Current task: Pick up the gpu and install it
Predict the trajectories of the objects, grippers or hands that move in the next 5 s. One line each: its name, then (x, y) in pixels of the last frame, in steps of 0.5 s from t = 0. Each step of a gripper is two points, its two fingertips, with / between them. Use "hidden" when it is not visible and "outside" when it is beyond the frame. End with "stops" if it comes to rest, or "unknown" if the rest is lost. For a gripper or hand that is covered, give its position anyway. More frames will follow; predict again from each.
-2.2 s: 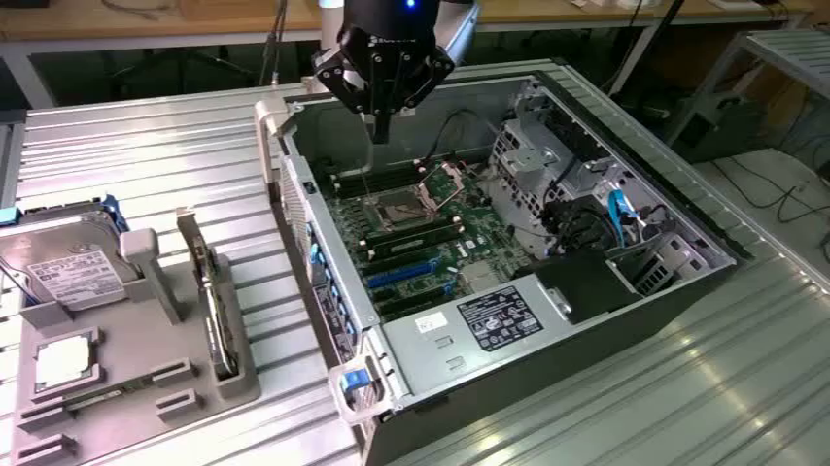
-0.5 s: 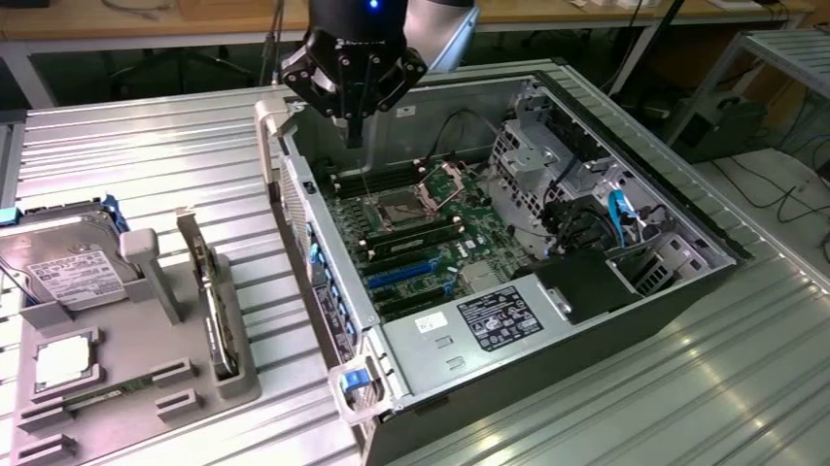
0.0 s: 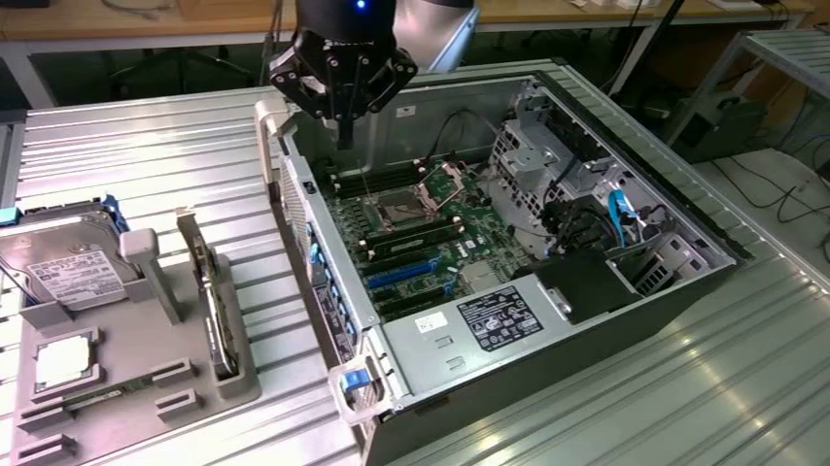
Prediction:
gripper: (343, 143)/(342, 144) (331, 146)/(330, 146) (316, 148)/(316, 148) (302, 151)/(301, 151) (290, 153)/(289, 153) (279, 155)/(278, 155) (269, 157)/(268, 157) (260, 159)/(259, 159) (251, 160)/(251, 160) (243, 162)/(243, 162) (232, 164)/(232, 164)

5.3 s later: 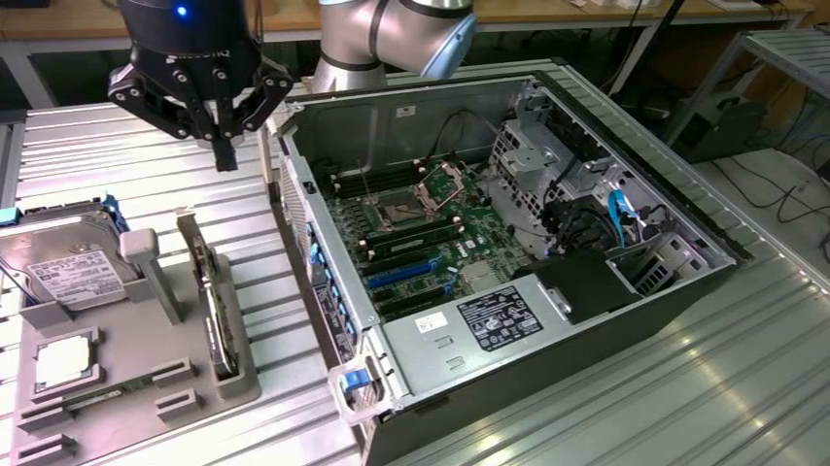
gripper: (228, 165)/(228, 165) (222, 166)/(221, 166) (214, 167)/(213, 168) (206, 169)/(205, 169) (197, 171)/(196, 171) (190, 172)/(189, 172) (183, 174)/(182, 174) (170, 177)/(169, 177) (158, 180)/(157, 180) (158, 188)/(157, 189) (158, 201)/(157, 201)

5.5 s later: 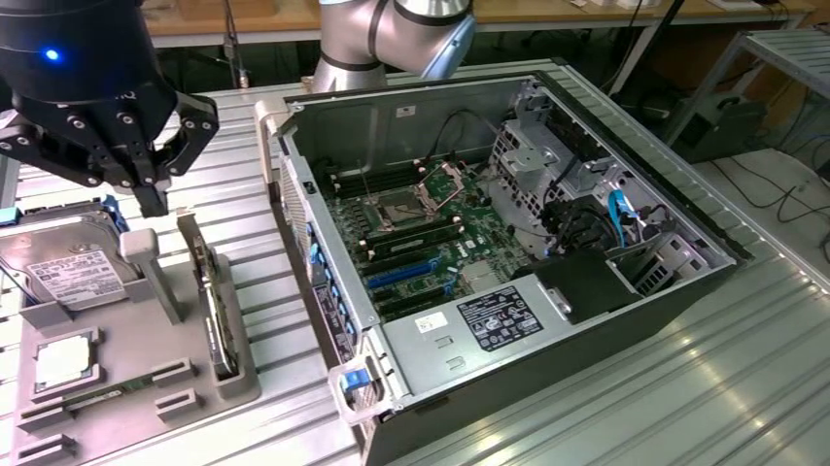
gripper: (159, 211)/(159, 211) (159, 211)/(159, 211) (159, 211)/(159, 212) (160, 211)/(158, 212) (177, 208)/(141, 214) (188, 205)/(128, 215) (192, 206)/(122, 218) (193, 211)/(124, 224) (196, 221)/(126, 235) (198, 225)/(130, 240) (205, 229)/(138, 244)

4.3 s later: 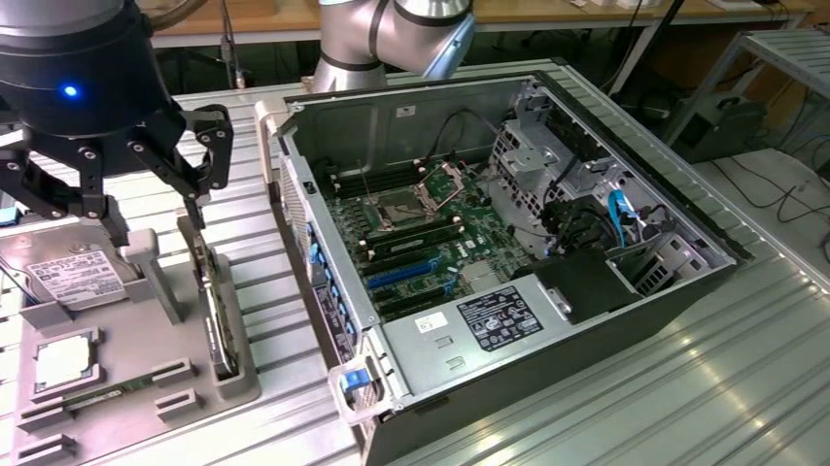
gripper: (197, 223)/(128, 238) (202, 227)/(135, 243) (209, 230)/(143, 246) (213, 231)/(149, 248) (213, 229)/(151, 245) (214, 227)/(152, 243) (215, 227)/(154, 243) (216, 230)/(156, 246) (217, 232)/(157, 248) (219, 241)/(160, 257) (222, 252)/(163, 269)

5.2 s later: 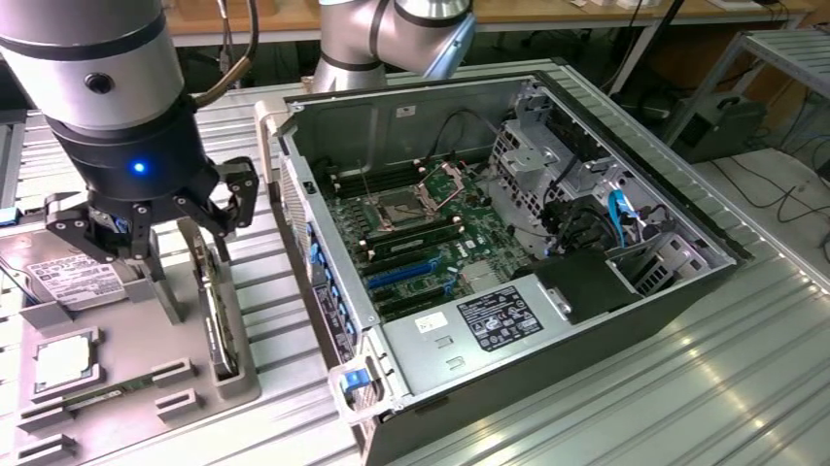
gripper: (223, 255)/(164, 272) (224, 261)/(166, 278) (226, 265)/(169, 283) (228, 269)/(172, 288) (230, 274)/(175, 292) (231, 276)/(176, 294) (232, 280)/(178, 298) (233, 283)/(180, 301) stops

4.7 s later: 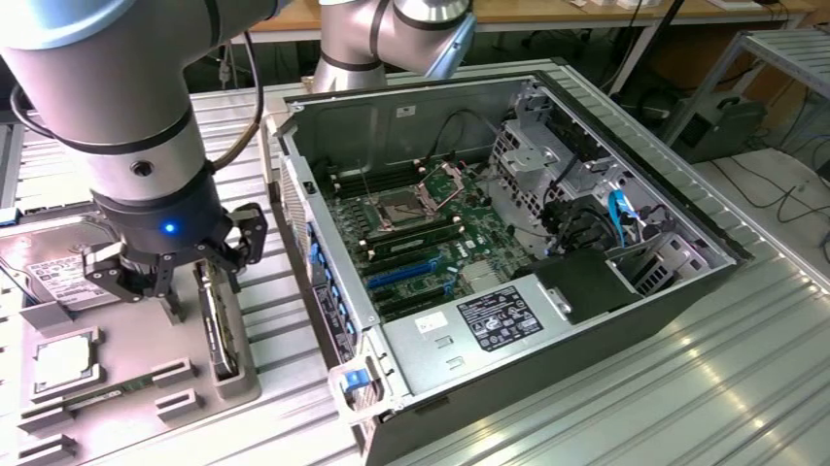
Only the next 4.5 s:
gripper: (234, 287)/(182, 306) (235, 290)/(183, 308) (236, 294)/(185, 313) (238, 299)/(188, 317) (239, 303)/(189, 321) stops

